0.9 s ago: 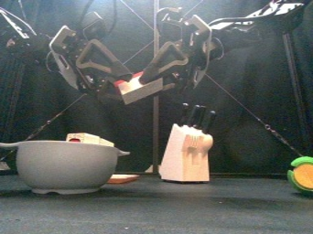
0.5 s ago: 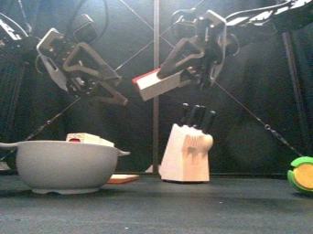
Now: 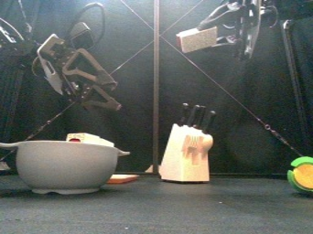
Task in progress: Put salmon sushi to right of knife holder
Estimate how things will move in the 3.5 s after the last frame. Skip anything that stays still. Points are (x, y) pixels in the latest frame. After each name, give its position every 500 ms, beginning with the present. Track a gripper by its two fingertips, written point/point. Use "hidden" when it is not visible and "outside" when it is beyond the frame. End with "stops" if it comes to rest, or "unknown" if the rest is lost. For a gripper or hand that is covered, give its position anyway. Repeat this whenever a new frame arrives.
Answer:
salmon sushi toy: (197, 40) (217, 80) (241, 104) (251, 126) (252, 145) (251, 160) (251, 168) (252, 171)
robot's left gripper: (113, 97)/(107, 80) (110, 101)/(105, 84) (109, 104)/(104, 87) (109, 105)/(104, 88) stops
robot's right gripper: (202, 26)/(202, 50) (214, 68)/(224, 82) (232, 91)/(246, 98) (245, 116)/(263, 122) (250, 142)/(271, 145) (241, 155)/(262, 157) (240, 162)/(264, 165) (240, 167)/(265, 170)

